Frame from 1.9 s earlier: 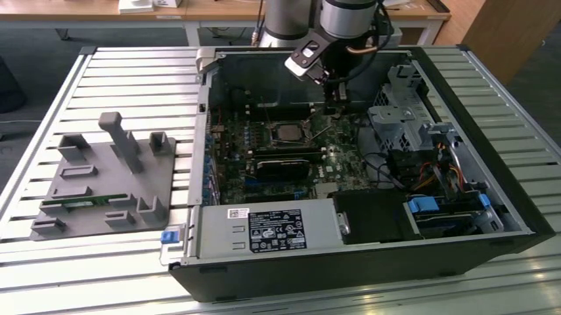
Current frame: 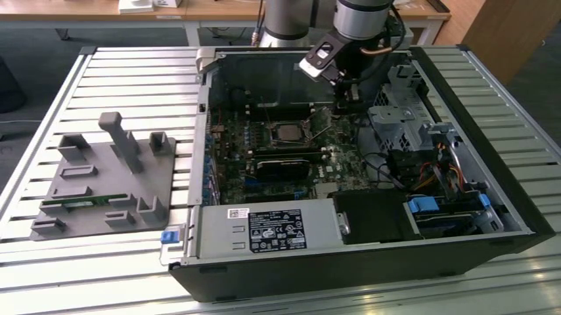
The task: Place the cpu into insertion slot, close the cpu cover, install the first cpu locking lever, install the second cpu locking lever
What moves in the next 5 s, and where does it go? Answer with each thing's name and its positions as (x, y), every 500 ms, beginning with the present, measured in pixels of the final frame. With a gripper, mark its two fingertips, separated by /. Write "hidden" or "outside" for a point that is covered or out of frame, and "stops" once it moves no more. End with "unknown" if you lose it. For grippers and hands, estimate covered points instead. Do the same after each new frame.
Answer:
gripper: (337, 121)/(337, 121) (338, 120)/(338, 120) (337, 121)/(337, 121) (337, 123)/(337, 123) (335, 123)/(335, 123) (333, 123)/(333, 123) (332, 124)/(332, 123) (330, 124)/(330, 124) (329, 124)/(329, 124) stops

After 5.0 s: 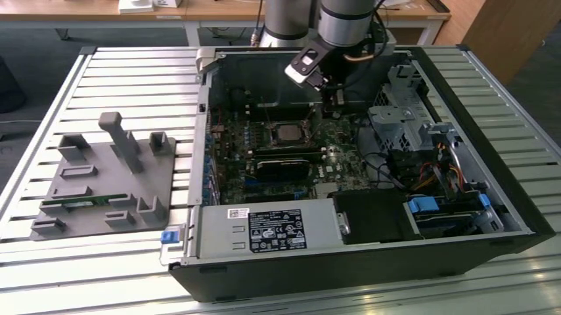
metal cpu locking lever: (315, 128) (314, 127) (313, 127) (311, 126) (310, 126) (308, 126) (305, 127) (302, 127) (299, 129) (297, 130) (295, 134)
gripper: (325, 124)/(325, 124) (323, 124)/(323, 124) (320, 125)/(320, 124) (318, 125)/(318, 125) (315, 125)/(315, 125) (312, 125)/(312, 125) (307, 127)/(307, 127) (300, 129)/(300, 129) (293, 130)/(293, 130) (291, 132)/(291, 132) (286, 135)/(286, 134)

